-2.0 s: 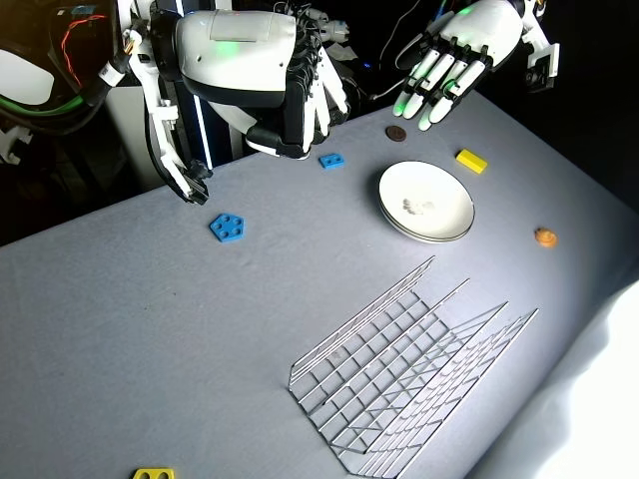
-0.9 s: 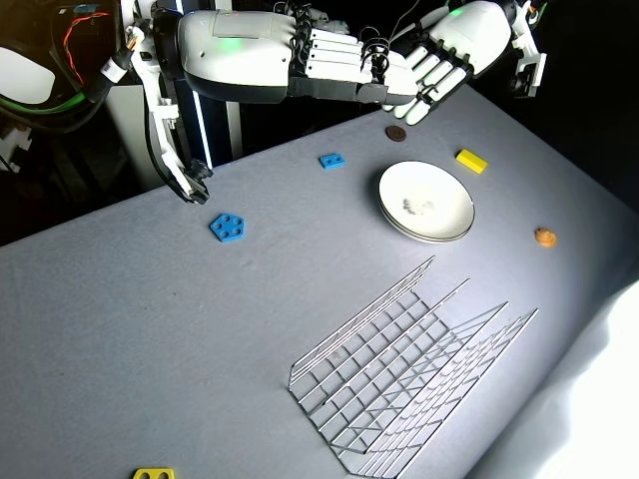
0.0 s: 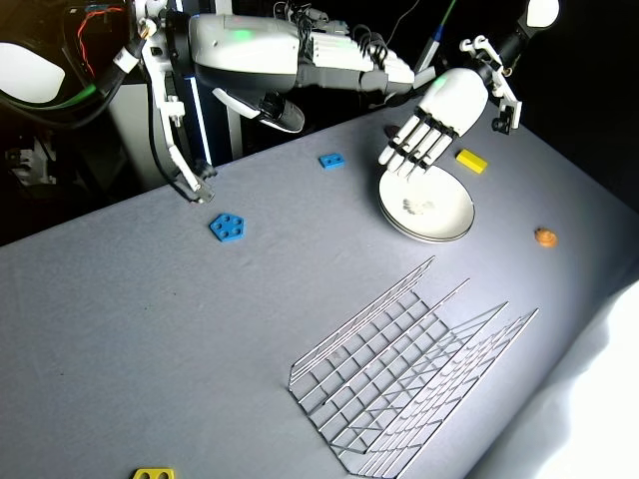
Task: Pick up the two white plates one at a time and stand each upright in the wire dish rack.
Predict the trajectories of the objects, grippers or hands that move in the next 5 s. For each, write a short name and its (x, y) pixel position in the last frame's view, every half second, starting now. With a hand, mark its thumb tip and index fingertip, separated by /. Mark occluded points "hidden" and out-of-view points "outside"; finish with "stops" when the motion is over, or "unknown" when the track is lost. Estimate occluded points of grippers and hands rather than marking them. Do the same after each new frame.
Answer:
white plate with dark rim: (426, 201) (426, 201) (426, 201) (426, 201) (426, 201) (427, 202) (427, 202) (427, 202) (427, 202) (417, 204) (400, 210)
left robot hand: (302, 127)/(413, 82) (293, 148)/(402, 117) (290, 170)/(396, 129) (287, 168)/(396, 129) (286, 169)/(395, 129) (287, 173)/(396, 130) (284, 176)/(396, 131) (285, 180)/(395, 134) (286, 182)/(394, 136) (286, 180)/(395, 135) (294, 182)/(398, 137)
right robot hand: (383, 101)/(381, 163) (393, 115)/(397, 177) (407, 123)/(415, 185) (413, 121)/(421, 184) (413, 120)/(420, 183) (411, 122)/(418, 184) (410, 122)/(417, 184) (411, 122)/(418, 185) (412, 124)/(419, 186) (388, 125)/(397, 186) (376, 123)/(375, 192)

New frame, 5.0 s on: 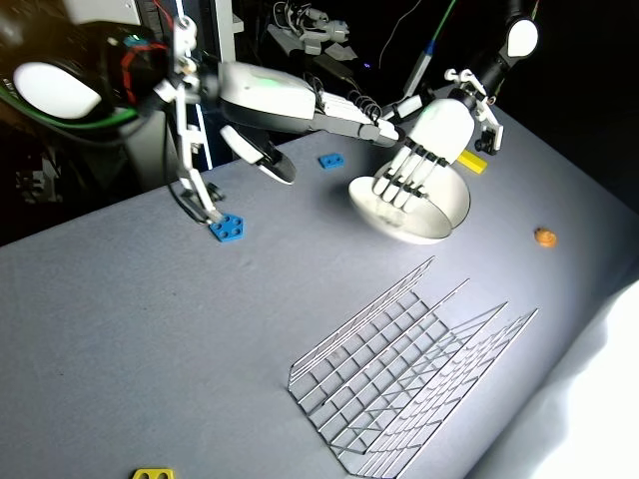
white plate with dark rim: (400, 210) (388, 210) (397, 211) (415, 211) (415, 211) (415, 211) (415, 211) (416, 210) (417, 209) (417, 208) (419, 201)
left robot hand: (294, 182)/(398, 137) (307, 201)/(410, 155) (316, 208)/(417, 161) (316, 209)/(416, 164) (326, 212)/(421, 169) (348, 220)/(432, 180) (370, 227)/(442, 190) (381, 229)/(435, 200) (383, 224)/(421, 204) (384, 221)/(418, 204) (389, 211)/(421, 195)
right robot hand: (376, 123)/(375, 192) (370, 126)/(372, 190) (375, 128)/(380, 192) (383, 131)/(391, 197) (383, 131)/(391, 197) (383, 131)/(391, 197) (383, 131)/(391, 197) (383, 131)/(391, 197) (387, 129)/(397, 194) (394, 124)/(409, 187) (415, 99)/(433, 169)

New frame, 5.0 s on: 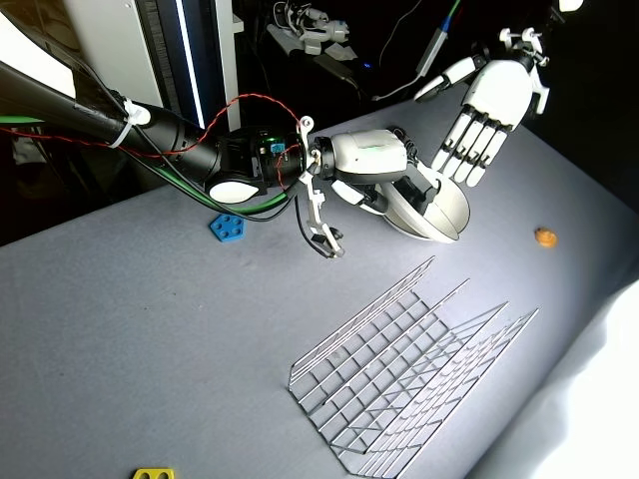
white plate with dark rim: (419, 201) (423, 197) (432, 172) (440, 135) (438, 129) (427, 142) (426, 146) (432, 141) (437, 139) (447, 192) (434, 210)
left robot hand: (389, 211)/(421, 195) (399, 194)/(427, 182) (406, 167)/(437, 153) (409, 128)/(445, 111) (410, 109)/(445, 102) (405, 106)/(437, 112) (405, 106)/(437, 115) (409, 103)/(442, 111) (413, 105)/(448, 110) (413, 150)/(446, 160) (404, 173)/(442, 182)
right robot hand: (415, 99)/(433, 169) (433, 85)/(457, 154) (439, 85)/(463, 153) (444, 85)/(465, 155) (439, 92)/(458, 160) (429, 106)/(445, 170) (421, 118)/(442, 183) (416, 124)/(442, 190) stops

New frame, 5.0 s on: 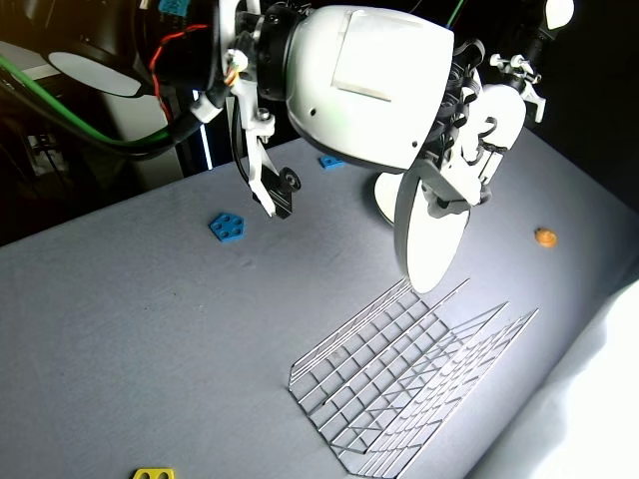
white plate with dark rim: (434, 210) (430, 241) (422, 276) (418, 304) (420, 317) (426, 331) (437, 341) (436, 349) (423, 364) (403, 376) (392, 383)
left robot hand: (404, 173)/(442, 182) (401, 202)/(442, 211) (395, 236)/(438, 243) (391, 265)/(436, 272) (396, 280)/(439, 287) (407, 292)/(447, 303) (426, 297)/(462, 318) (434, 304)/(465, 328) (427, 313)/(452, 344) (409, 327)/(433, 357) (399, 337)/(422, 366)

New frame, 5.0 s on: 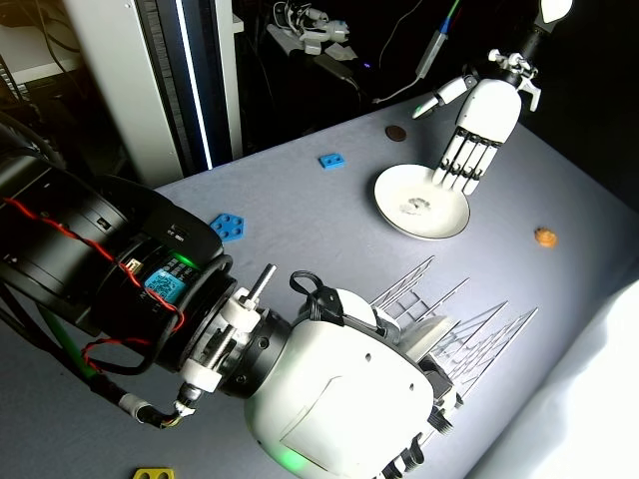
white plate with dark rim: (422, 202) (422, 202) (422, 202) (422, 202) (422, 202) (423, 201) (428, 197) (433, 193) stops
left robot hand: (399, 337)/(422, 366) (400, 338)/(424, 368) (407, 339)/(436, 380) (420, 333)/(460, 386) (446, 317)/(513, 365) (421, 249)/(541, 255) (404, 221)/(512, 215) (388, 192)/(483, 176) (388, 192)/(477, 176) (393, 200)/(476, 187) (401, 203)/(466, 193)

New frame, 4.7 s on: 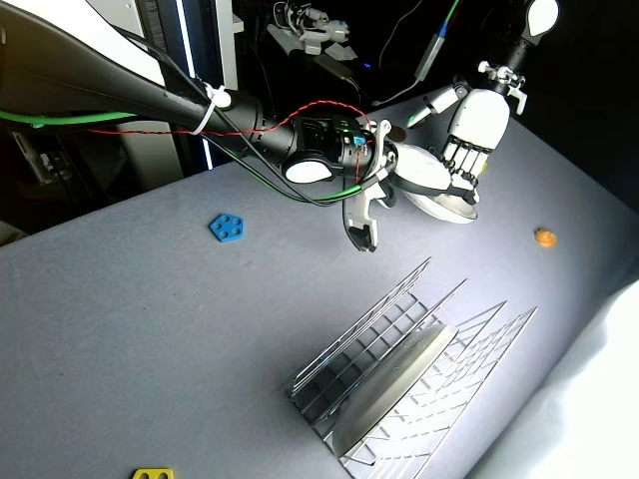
white plate with dark rim: (434, 193) (434, 191) (434, 191) (431, 194) (418, 191) (406, 189) (403, 181) (419, 172) (440, 180) (445, 220) (432, 250)
left robot hand: (395, 203)/(475, 192) (404, 203)/(459, 193) (410, 204)/(446, 195) (408, 204)/(440, 196) (397, 197)/(429, 191) (385, 189)/(418, 186) (385, 163)/(418, 168) (399, 143)/(433, 151) (414, 147)/(451, 156) (417, 184)/(458, 194) (404, 214)/(445, 225)
right robot hand: (407, 126)/(429, 188) (407, 126)/(429, 187) (408, 126)/(430, 185) (409, 125)/(434, 182) (421, 123)/(449, 184) (432, 121)/(464, 186) stops

